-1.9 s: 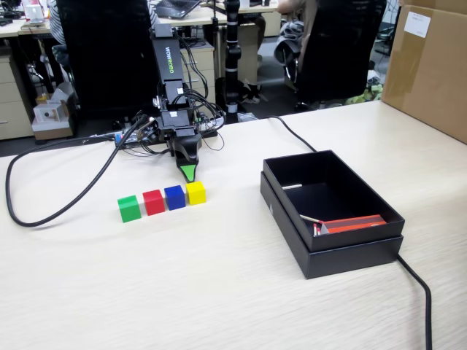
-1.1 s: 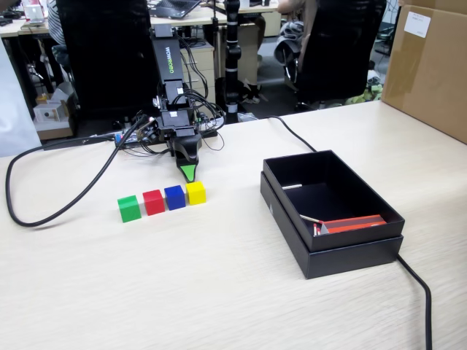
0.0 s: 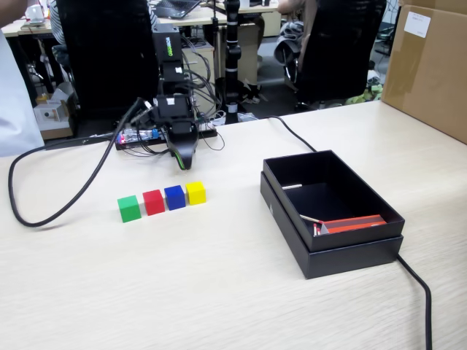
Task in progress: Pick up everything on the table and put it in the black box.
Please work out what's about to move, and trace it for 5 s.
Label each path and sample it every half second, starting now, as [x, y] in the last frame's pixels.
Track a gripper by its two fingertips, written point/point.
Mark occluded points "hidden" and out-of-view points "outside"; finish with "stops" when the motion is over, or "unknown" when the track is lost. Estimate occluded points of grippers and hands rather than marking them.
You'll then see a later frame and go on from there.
green cube: [129, 209] [129, 209] [129, 209] [130, 209] [137, 178] [276, 149] [296, 200] stops
red cube: [153, 202] [153, 202] [153, 202] [153, 202] [153, 202] [153, 202] [153, 202] [153, 202] [153, 202] [161, 189] [168, 176]
black robot gripper: [182, 169]/[188, 169] [146, 170]/[147, 178] [130, 190]/[130, 205] [131, 205]/[130, 221] [140, 178]/[138, 190] [269, 152]/[288, 155] [290, 195]/[312, 200] [217, 141]/[229, 131] [162, 171]/[163, 182] [164, 172]/[167, 181] [165, 172]/[170, 180]

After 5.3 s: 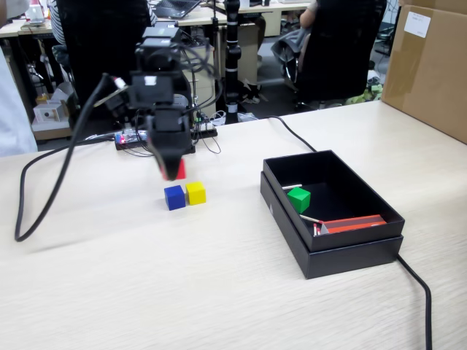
red cube: [173, 168] [252, 177] [299, 182] stops
blue cube: [174, 198] [174, 198] [174, 198] [174, 198] [174, 198] [182, 187] [240, 147] [306, 188] [319, 220] [322, 224] [322, 224]
black robot gripper: [166, 173]/[172, 180] [243, 179]/[259, 183] [269, 168]/[290, 167] [210, 156]/[225, 158] [169, 181]/[174, 194] [179, 188]/[185, 199] [232, 153]/[251, 153] [294, 183]/[319, 177] [261, 170]/[286, 163] [203, 164]/[222, 167] [186, 185]/[199, 197]

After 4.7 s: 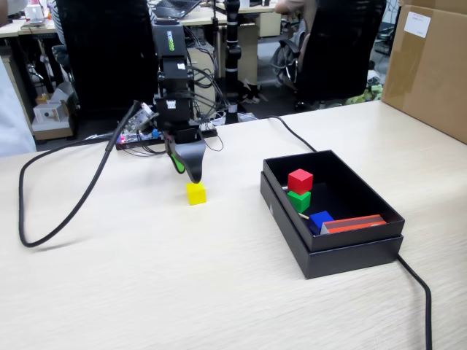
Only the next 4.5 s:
yellow cube: [196, 193] [196, 193] [233, 200] [270, 207] [308, 214] [315, 215] stops
black robot gripper: [181, 173]/[196, 183] [189, 193]/[201, 206] [215, 185]/[232, 192] [240, 176]/[263, 179] [266, 168]/[294, 165] [244, 170]/[267, 163] [212, 175]/[224, 164] [192, 180]/[197, 171] [193, 183]/[194, 180] [193, 183]/[194, 180]

